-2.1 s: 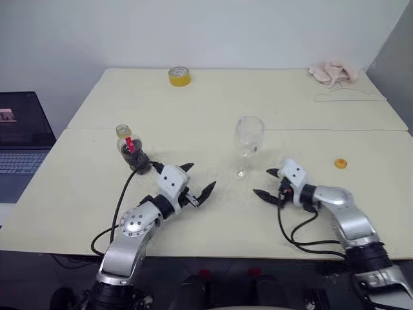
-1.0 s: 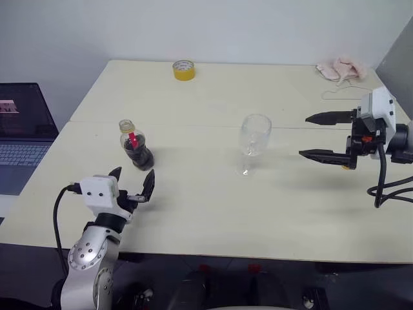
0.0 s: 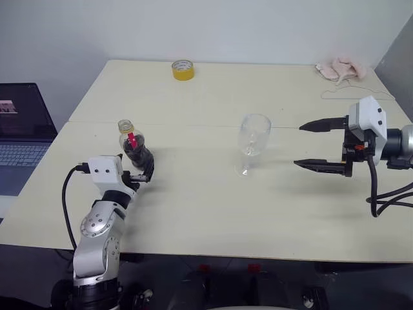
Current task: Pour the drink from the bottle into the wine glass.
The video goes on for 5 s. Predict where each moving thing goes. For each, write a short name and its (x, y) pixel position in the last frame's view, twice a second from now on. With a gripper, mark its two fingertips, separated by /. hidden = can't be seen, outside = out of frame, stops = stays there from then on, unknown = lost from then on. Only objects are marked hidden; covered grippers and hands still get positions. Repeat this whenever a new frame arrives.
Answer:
plastic bottle of dark drink: (136, 146) (136, 146) (137, 147) (137, 127) (184, 94) (206, 84) (221, 85) (225, 87) (228, 85) (228, 87) (231, 88)
left gripper: (122, 154)/(152, 155) (123, 147)/(152, 148) (128, 145)/(152, 146) (128, 132)/(150, 132) (171, 96)/(190, 105) (193, 81)/(210, 95) (211, 79)/(222, 96) (217, 77)/(222, 96) (222, 75)/(223, 95) (225, 76)/(222, 95) (230, 77)/(224, 96)
right gripper: (299, 129)/(294, 162) (297, 130)/(292, 165) (296, 129)/(291, 165) (306, 127)/(299, 161) (318, 131)/(307, 165) (317, 129)/(304, 163) (316, 120)/(300, 154) (319, 124)/(298, 154) (314, 126)/(292, 155) (313, 127)/(292, 157) (314, 130)/(292, 159)

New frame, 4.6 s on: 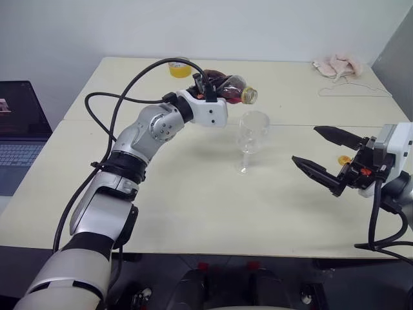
plastic bottle of dark drink: (228, 87) (232, 88) (231, 89) (229, 89) (226, 89) (224, 90) (223, 90) (223, 91) (221, 77) (145, 113) (133, 137)
left gripper: (226, 76)/(222, 96) (232, 77)/(225, 96) (231, 78)/(223, 96) (230, 78)/(221, 96) (227, 78)/(218, 95) (226, 79)/(217, 96) (224, 80)/(216, 97) (224, 81)/(216, 98) (208, 70)/(218, 88) (136, 119)/(158, 119) (122, 136)/(147, 131)
right gripper: (314, 128)/(292, 157) (314, 131)/(292, 160) (315, 132)/(293, 160) (315, 132)/(293, 160) (314, 133)/(293, 160) (314, 133)/(292, 161) (314, 133)/(292, 161) (313, 133)/(291, 161) (310, 134)/(289, 162) (307, 112)/(288, 143) (287, 111)/(274, 145)

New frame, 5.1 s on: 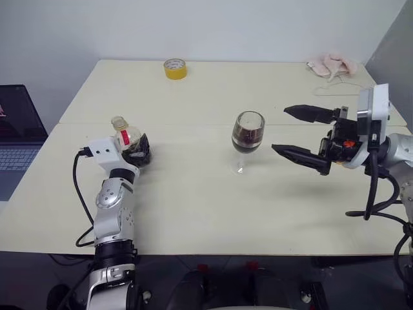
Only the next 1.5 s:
left gripper: (119, 139)/(145, 134) (119, 142)/(148, 141) (114, 152)/(143, 160) (130, 134)/(156, 155)
right gripper: (283, 110)/(271, 145) (282, 112)/(270, 147) (282, 116)/(272, 149) (308, 118)/(299, 149)

